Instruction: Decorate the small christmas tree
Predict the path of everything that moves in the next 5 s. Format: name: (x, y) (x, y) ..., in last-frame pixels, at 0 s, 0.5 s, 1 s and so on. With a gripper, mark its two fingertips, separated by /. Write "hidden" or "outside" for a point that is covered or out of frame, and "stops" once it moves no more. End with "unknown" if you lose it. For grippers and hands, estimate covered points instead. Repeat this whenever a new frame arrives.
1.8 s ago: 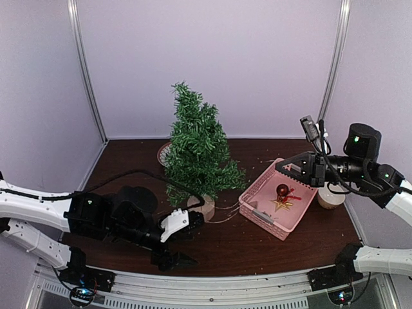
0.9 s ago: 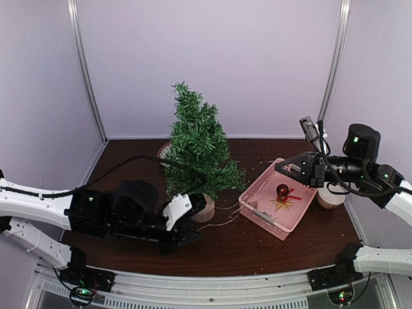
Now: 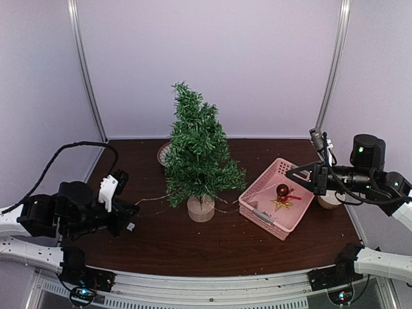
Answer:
thin wire string lights: (201, 203) (201, 212) (201, 225) (198, 230) (200, 230) (204, 229) (207, 226) (206, 218) (205, 215) (205, 214) (204, 210)
pink plastic basket: (279, 199) (279, 199) (279, 199) (281, 194) (285, 184) (286, 180) stops
robot's left gripper: (139, 208)/(139, 208) (132, 201)/(132, 201) (154, 193)/(154, 193) (159, 192)/(159, 192) (165, 192)/(165, 192) (175, 189)/(175, 189) (179, 176)/(179, 176) (177, 163)/(177, 163) (177, 157)/(177, 157) (177, 153)/(177, 153) (175, 152)/(175, 152)
robot's right gripper: (287, 174)/(287, 174) (272, 201)/(272, 201) (260, 223)/(266, 218) (253, 234)/(269, 228) (260, 209)/(277, 206) (252, 199)/(261, 187) (240, 213)/(244, 195) (237, 213)/(238, 194) (226, 230)/(228, 207) (216, 223)/(218, 212) (218, 212)/(218, 212)

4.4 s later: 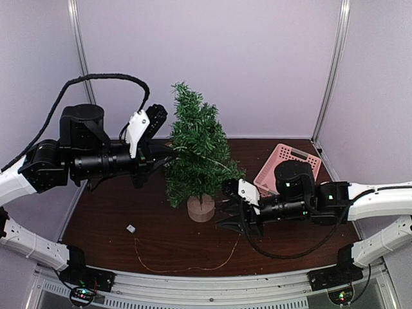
thin wire string lights: (205, 214) (204, 211) (203, 207) (205, 189) (207, 168) (209, 153) (208, 163) (206, 173) (204, 177) (202, 181) (201, 187)
robot's left gripper: (177, 153)/(177, 153) (175, 152)/(175, 152) (167, 145)/(167, 145) (155, 131)/(155, 131) (153, 95)/(153, 95) (151, 78)/(151, 78) (155, 111)/(155, 111) (158, 129)/(158, 129) (178, 146)/(178, 146) (182, 155)/(182, 155) (180, 159)/(180, 159)
robot's right gripper: (217, 224)/(218, 211) (218, 213)/(218, 213) (223, 207)/(223, 207) (252, 163)/(252, 163) (246, 133)/(246, 133) (249, 116)/(249, 116) (252, 124)/(252, 124) (246, 141)/(246, 141) (244, 147)/(244, 147) (242, 153)/(242, 153) (242, 174)/(242, 174)

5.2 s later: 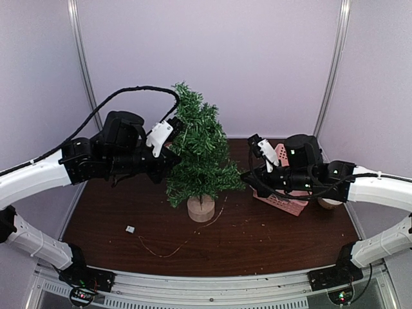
thin wire string lights: (200, 190) (200, 192) (200, 195) (202, 196) (202, 196) (201, 195) (201, 194) (201, 194) (211, 196) (216, 200) (199, 197)
robot's left gripper: (180, 160)/(180, 160) (170, 154)/(178, 163) (164, 175)/(174, 195) (198, 225)/(204, 242) (219, 234)/(220, 238) (218, 237)/(218, 237) (218, 237)/(218, 237) (217, 237)/(217, 237) (217, 256)/(217, 256) (196, 266)/(196, 266) (178, 253)/(178, 253)
robot's right gripper: (242, 177)/(242, 177) (240, 178)/(244, 174) (245, 176)/(258, 164) (253, 172)/(266, 160) (257, 171)/(270, 160) (243, 165)/(254, 157) (230, 174)/(238, 166) (225, 175)/(231, 168) (229, 168)/(229, 168) stops

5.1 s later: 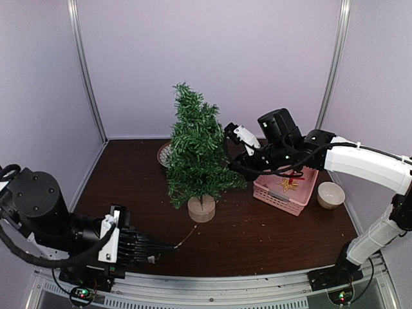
thin wire string lights: (196, 196) (178, 183) (169, 166) (165, 154) (165, 150) (167, 148) (177, 158) (184, 165) (186, 169) (187, 173) (191, 174)
robot's left gripper: (176, 249)/(176, 249) (138, 182)/(138, 182) (124, 141)/(124, 141) (124, 128)/(124, 128) (106, 105)/(106, 105) (112, 108)/(112, 108) (126, 130)/(126, 130) (140, 149)/(140, 149) (151, 163)/(151, 163) (157, 171)/(157, 171) (140, 158)/(156, 159)
robot's right gripper: (231, 166)/(231, 166) (231, 165)/(231, 165) (234, 158)/(236, 157) (231, 159)/(241, 151) (237, 156)/(249, 144) (238, 175)/(245, 161) (240, 178)/(247, 167) (239, 181)/(246, 171) (242, 179)/(249, 168) stops

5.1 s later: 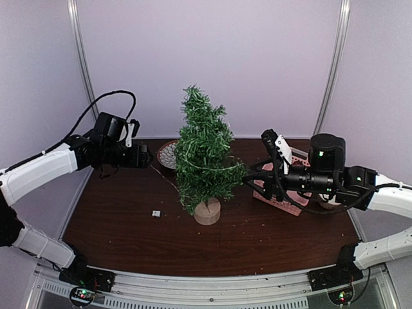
thin wire string lights: (192, 174) (193, 185) (199, 195) (208, 203) (210, 206) (211, 208) (211, 207) (211, 208) (210, 203) (206, 191) (194, 172)
robot's left gripper: (135, 158)/(153, 159) (133, 180)/(148, 181) (145, 173)/(145, 173) (142, 152)/(149, 154) (143, 181)/(149, 187) (135, 208)/(149, 211) (142, 217)/(156, 219) (149, 214)/(160, 215) (152, 215)/(157, 215) (139, 158)/(145, 158) (110, 116)/(116, 118)
robot's right gripper: (243, 180)/(251, 168) (241, 180)/(250, 168) (240, 179)/(248, 166) (245, 178)/(253, 163) (246, 186)/(254, 170) (249, 190)/(256, 173) (251, 190)/(258, 174) stops

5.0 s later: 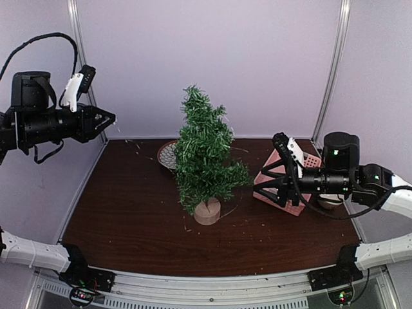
thin wire string lights: (193, 171) (203, 199) (201, 196) (195, 185) (179, 166) (183, 162) (182, 157) (178, 153) (171, 149) (176, 145) (182, 142)
robot's left gripper: (109, 116)/(115, 118) (114, 168)/(119, 171) (113, 152)/(116, 155) (114, 124)/(116, 127) (108, 75)/(111, 76) (114, 63)/(118, 64) (113, 62)/(117, 63) (99, 74)/(105, 75) (85, 81)/(92, 80) (111, 85)/(117, 84) (133, 82)/(138, 80)
robot's right gripper: (254, 188)/(261, 172) (252, 190)/(259, 173) (249, 191)/(256, 174) (243, 198)/(247, 180) (230, 222)/(230, 193) (216, 236)/(213, 210) (207, 239)/(206, 231) (220, 196)/(220, 196) (186, 179)/(186, 178) (164, 190)/(170, 168) (167, 183)/(179, 146)

